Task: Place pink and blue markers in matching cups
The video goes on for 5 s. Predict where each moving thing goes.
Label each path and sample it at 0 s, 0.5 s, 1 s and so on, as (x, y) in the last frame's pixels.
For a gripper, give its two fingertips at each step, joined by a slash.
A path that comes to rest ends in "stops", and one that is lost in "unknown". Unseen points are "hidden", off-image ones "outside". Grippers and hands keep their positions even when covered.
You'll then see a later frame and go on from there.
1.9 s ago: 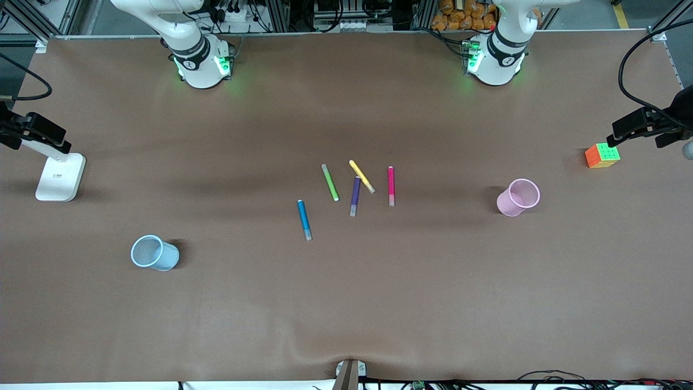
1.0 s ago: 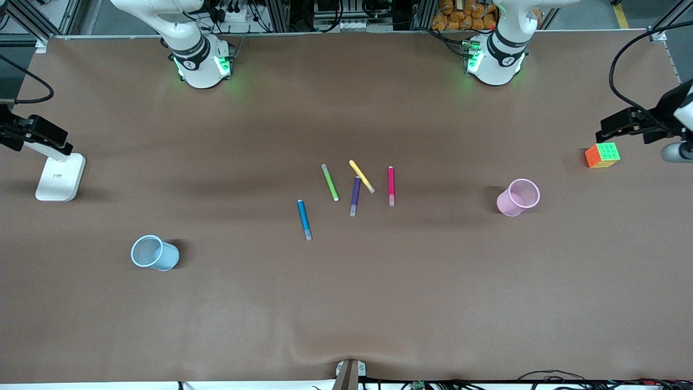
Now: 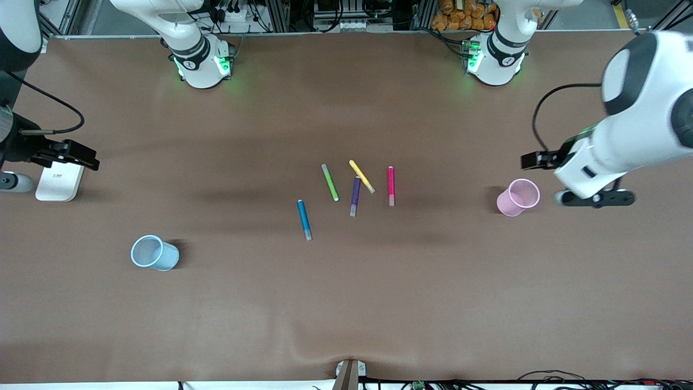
pink marker: (391, 186) (391, 186) (391, 186) (391, 186) (391, 186) (391, 186) (392, 187) (408, 189) (463, 199) (510, 200) hidden
robot's left gripper: (525, 168)/(565, 166) (470, 188)/(506, 183) (429, 194)/(460, 185) (401, 197)/(429, 192) (388, 202)/(411, 199) (384, 205)/(402, 203) (390, 204)/(395, 204) (405, 206)/(410, 205) (464, 220)/(470, 219) (520, 225)/(527, 224) (549, 225)/(557, 224)
robot's right gripper: (55, 165)/(98, 167) (95, 167)/(135, 166) (155, 184)/(193, 177) (198, 202)/(231, 194) (237, 217)/(269, 207) (273, 223)/(302, 214) (285, 230)/(312, 223) (290, 228)/(317, 220) (292, 229)/(316, 223) (296, 230)/(313, 226) (303, 229)/(308, 228)

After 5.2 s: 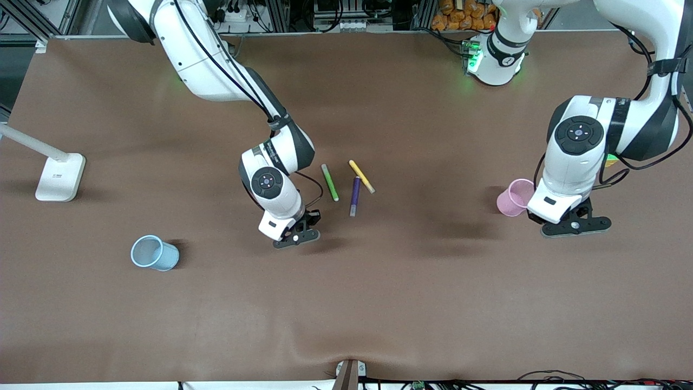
blue marker: hidden hidden hidden hidden (133, 236) (131, 239) (129, 241) (134, 243) (147, 248) hidden hidden
robot's left gripper: (551, 226)/(558, 225) (541, 223)/(548, 222) (536, 221)/(543, 219) (524, 220)/(533, 218) (516, 225)/(549, 216) (523, 233)/(559, 225) (536, 239)/(576, 234) (552, 237)/(594, 235) (558, 205)/(602, 203) (567, 145)/(613, 142) (591, 115)/(636, 115)
robot's right gripper: (303, 229)/(308, 228) (287, 230)/(293, 228) (243, 231)/(248, 229) (186, 238)/(190, 233) (141, 247)/(145, 241) (132, 250)/(135, 245) (135, 252)/(138, 246) (143, 251)/(148, 245) (142, 254)/(151, 242) (124, 253)/(137, 239) (109, 243)/(142, 220)

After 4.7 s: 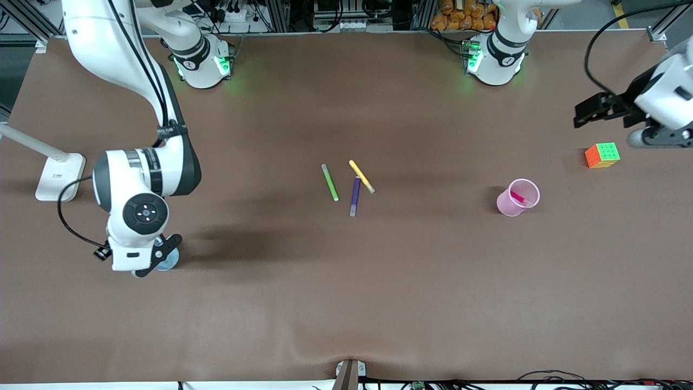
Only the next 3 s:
robot's left gripper: (578, 126)/(623, 125) (592, 106)/(638, 107) (600, 103)/(647, 105) (612, 104)/(658, 103) stops
robot's right gripper: (108, 250)/(132, 230) (107, 236)/(144, 216) (100, 211)/(142, 197) (79, 190)/(120, 184) (52, 183)/(90, 180) (50, 175)/(89, 175) (65, 171)/(104, 169)

